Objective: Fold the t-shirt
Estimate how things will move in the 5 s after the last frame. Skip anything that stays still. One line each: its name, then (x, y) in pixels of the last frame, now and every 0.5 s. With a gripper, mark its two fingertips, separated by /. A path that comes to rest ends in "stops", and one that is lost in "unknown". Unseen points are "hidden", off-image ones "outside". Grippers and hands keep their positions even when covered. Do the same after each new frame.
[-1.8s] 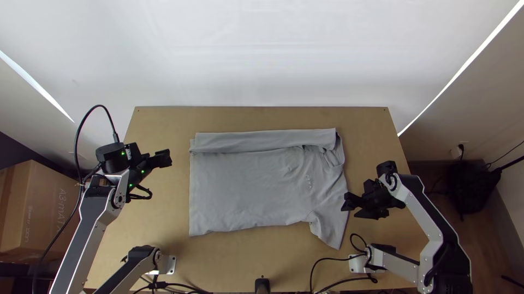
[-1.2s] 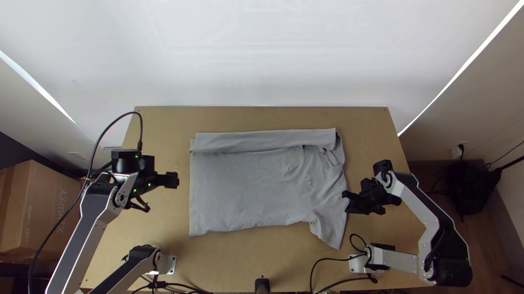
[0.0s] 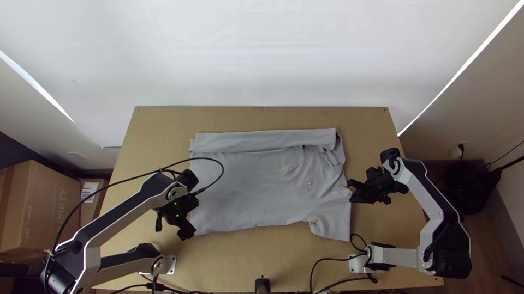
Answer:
grey t-shirt: (269, 182) (269, 182) (269, 182) (270, 179) (271, 172) (270, 163) (269, 155) stops
robot's left gripper: (175, 224)/(189, 242) (181, 228)/(195, 246) (185, 231)/(200, 247) (182, 223)/(197, 237) (180, 203)/(197, 215) (178, 174)/(197, 183) (180, 147)/(200, 155) (183, 137)/(202, 143) (184, 129)/(203, 132) (180, 139)/(195, 137) (179, 149)/(192, 144)
robot's right gripper: (340, 196)/(359, 204) (340, 194)/(359, 203) (340, 194)/(360, 202) (345, 191)/(365, 199) (350, 187)/(370, 195) (349, 166)/(370, 172) (342, 141)/(362, 147) (333, 124)/(351, 130) (329, 122)/(347, 129) (348, 98)/(367, 108) (356, 85)/(370, 102)

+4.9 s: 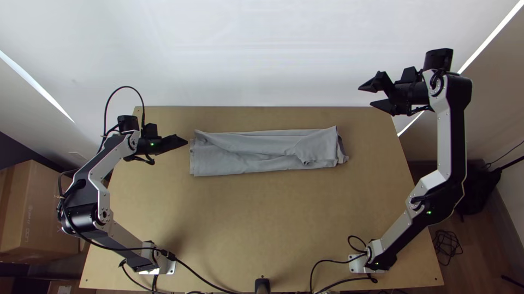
grey t-shirt: (268, 151) (268, 151) (268, 151) (252, 152) (224, 155) (226, 153) (245, 149) (254, 149) (258, 152) stops
robot's left gripper: (178, 148)/(191, 143) (190, 156)/(203, 152) (206, 154)/(221, 152) (194, 155)/(208, 151) (149, 162)/(163, 154) (186, 140)/(202, 137) (228, 131)/(245, 131) (258, 133)/(276, 134) (282, 146)/(299, 150) (227, 78)/(247, 76) (147, 58)/(171, 52)
robot's right gripper: (356, 86)/(369, 103) (359, 82)/(372, 100) (364, 80)/(377, 98) (365, 87)/(378, 106) (362, 93)/(376, 111) (358, 100)/(371, 118) (362, 103)/(376, 121) (365, 109)/(378, 127) (337, 134)/(352, 147) (300, 147)/(315, 155) (277, 137)/(293, 143)

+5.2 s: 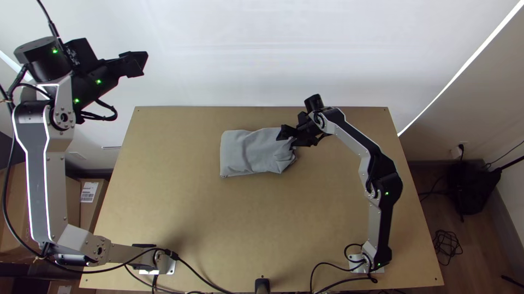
grey t-shirt: (258, 152) (258, 152) (288, 141) (317, 130) (357, 130) (367, 131) stops
robot's left gripper: (132, 61)/(157, 54) (114, 63)/(142, 56) (103, 65)/(132, 58) (100, 68)/(130, 61) (100, 67)/(130, 60) (96, 73)/(127, 66) (85, 77)/(116, 71) (76, 71)/(106, 65) (88, 83)/(117, 79) (71, 118)/(105, 116) (95, 164)/(128, 164)
robot's right gripper: (275, 139)/(291, 144) (275, 143)/(291, 148) (266, 147)/(281, 151) (323, 126)/(335, 137) (376, 129)/(385, 144) (404, 117)/(418, 132) (380, 131)/(401, 138) (398, 155)/(422, 161) (424, 128)/(452, 137) (487, 97)/outside (454, 164)/(493, 178)

